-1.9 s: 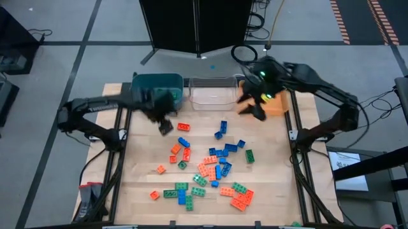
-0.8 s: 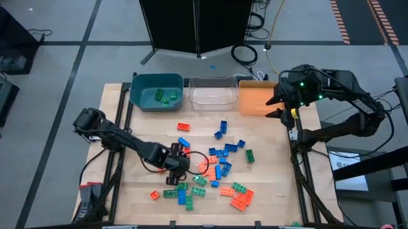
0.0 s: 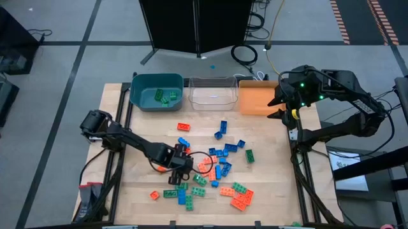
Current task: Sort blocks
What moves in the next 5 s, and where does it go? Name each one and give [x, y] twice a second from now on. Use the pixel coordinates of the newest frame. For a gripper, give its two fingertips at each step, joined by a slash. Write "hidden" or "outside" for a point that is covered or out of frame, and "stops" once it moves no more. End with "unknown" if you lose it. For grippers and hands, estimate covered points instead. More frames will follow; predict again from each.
small green brick: hidden hidden hidden hidden hidden [168, 97] hidden hidden [149, 103] stops
robot's left gripper: [186, 162]/[185, 172] [185, 163]/[183, 172] [182, 165]/[181, 171] [186, 161]/[185, 167] [179, 112]/[182, 117] [154, 83]/[159, 85] [149, 92]/[154, 94] [150, 96]/[157, 99] [157, 87]/[166, 92] [161, 112]/[166, 120] [164, 152]/[166, 163]
robot's right gripper: [267, 117]/[267, 106] [267, 117]/[268, 106] [268, 117]/[268, 106] [268, 117]/[268, 106] [267, 114]/[268, 103] [264, 110]/[266, 99] [260, 106]/[263, 96] [257, 107]/[259, 96] stops

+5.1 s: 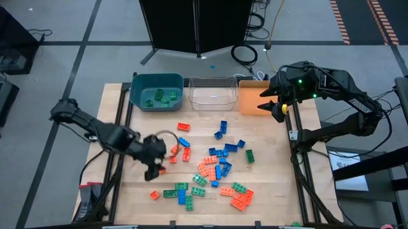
robot's left gripper: [164, 159]/[165, 169] [166, 183]/[167, 194] [167, 188]/[169, 199] [168, 186]/[169, 200] [167, 186]/[169, 200] [167, 187]/[168, 197] [168, 190]/[169, 195] [166, 192]/[167, 197] [165, 184]/[167, 189] [174, 170]/[176, 175] [181, 151]/[183, 156]

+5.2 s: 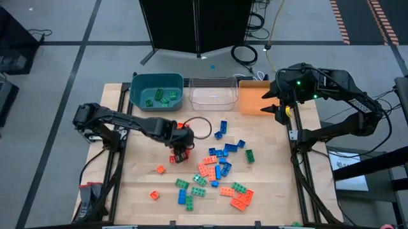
long dark green brick: hidden hidden hidden [176, 91] [171, 83] [167, 82] [165, 88] [164, 94] [164, 93] [164, 93] hidden
robot's left gripper: [182, 143]/[184, 147] [182, 126]/[184, 130] [177, 110]/[179, 114] [172, 97]/[176, 101] [168, 90]/[172, 93] [157, 81]/[162, 82] [153, 93]/[158, 94] [154, 96]/[159, 96] [153, 95]/[162, 96] [167, 85]/[174, 88] [182, 101]/[187, 107]
robot's right gripper: [260, 110]/[261, 99] [260, 110]/[261, 99] [260, 110]/[261, 99] [259, 110]/[260, 98] [258, 109]/[259, 98] [258, 109]/[259, 98] [258, 109]/[259, 97] [258, 109]/[259, 97] [258, 109]/[259, 97] [258, 109]/[259, 97] [254, 120]/[256, 111]

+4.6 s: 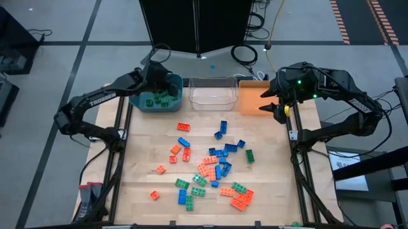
long dark green brick: [250, 156] [250, 156] [250, 156] [250, 156] hidden hidden hidden hidden hidden [219, 106] [207, 106]
robot's left gripper: [170, 84]/[178, 87] [182, 104]/[187, 110] [177, 110]/[182, 117] [172, 111]/[177, 118] [171, 111]/[176, 119] [171, 111]/[176, 119] [171, 111]/[175, 119] [171, 110]/[175, 118] [178, 105]/[182, 112] [188, 97]/[189, 105] [188, 102]/[185, 113]
robot's right gripper: [258, 109]/[259, 97] [253, 124]/[257, 116] [249, 138]/[256, 135] [242, 153]/[251, 149] [244, 158]/[252, 155] [245, 160]/[254, 156] [245, 162]/[252, 159] [248, 162]/[252, 160] [235, 143]/[239, 140] [216, 110]/[220, 106] [203, 109]/[206, 103]

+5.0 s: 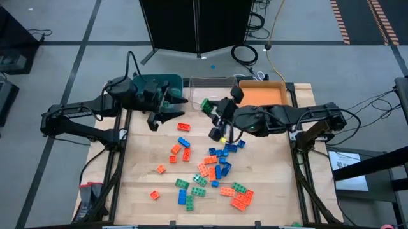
long dark green brick: [207, 106] [205, 108] [203, 109] [200, 109] [198, 108] [195, 108] [194, 108] [194, 108] [194, 108] [193, 107] [189, 101]
robot's left gripper: [188, 102]/[185, 113] [198, 103]/[196, 116] [196, 100]/[193, 112] [196, 99]/[193, 111] [196, 98]/[193, 111] [196, 99]/[194, 112] [197, 99]/[194, 112] [197, 99]/[194, 112] [196, 103]/[194, 111] [196, 103]/[194, 111] [189, 92]/[190, 99]
robot's right gripper: [203, 109]/[206, 103] [199, 109]/[202, 102] [200, 111]/[203, 104] [197, 111]/[200, 104] [195, 111]/[197, 104] [191, 112]/[193, 105] [190, 112]/[192, 105] [190, 112]/[192, 105] [190, 112]/[192, 105] [190, 118]/[194, 105] [201, 125]/[206, 110]

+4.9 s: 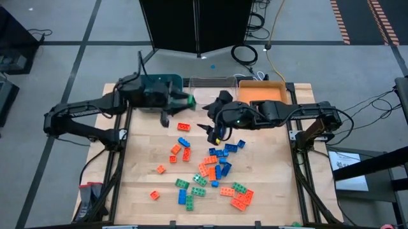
long dark green brick: [191, 102] [178, 99] [165, 96] [152, 93] stops
robot's left gripper: [193, 97]/[193, 104] [161, 80]/[165, 82] [143, 89]/[148, 89] [140, 88]/[147, 89] [154, 88]/[161, 89] [161, 81]/[166, 84] [166, 91]/[169, 96] [168, 99]/[171, 105] stops
robot's right gripper: [197, 124]/[202, 108] [203, 125]/[208, 110] [203, 125]/[208, 110] [203, 125]/[208, 110] [207, 128]/[211, 114] [224, 141]/[229, 128] [231, 161]/[236, 148] [233, 184]/[238, 172] [234, 188]/[239, 177] [237, 196]/[242, 184] [237, 195]/[242, 184]

